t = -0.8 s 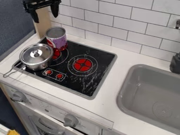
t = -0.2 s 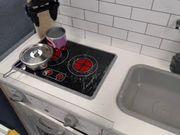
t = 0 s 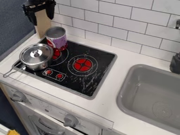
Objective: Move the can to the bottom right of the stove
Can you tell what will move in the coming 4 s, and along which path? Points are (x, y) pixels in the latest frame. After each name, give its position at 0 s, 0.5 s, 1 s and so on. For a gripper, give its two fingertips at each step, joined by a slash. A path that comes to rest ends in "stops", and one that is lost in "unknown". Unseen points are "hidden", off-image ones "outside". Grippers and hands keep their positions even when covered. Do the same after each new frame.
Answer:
purple and red can: (57, 39) (57, 39) (57, 39) (63, 45) (70, 51) (76, 57) (78, 67) (79, 76) (80, 76)
black robot gripper: (35, 25)/(51, 19) (36, 31)/(51, 25) (40, 36)/(54, 29) (48, 40)/(63, 34) (55, 44)/(72, 40) (63, 49)/(81, 45) (66, 57)/(86, 54) (68, 63)/(88, 61) (67, 62)/(88, 59)

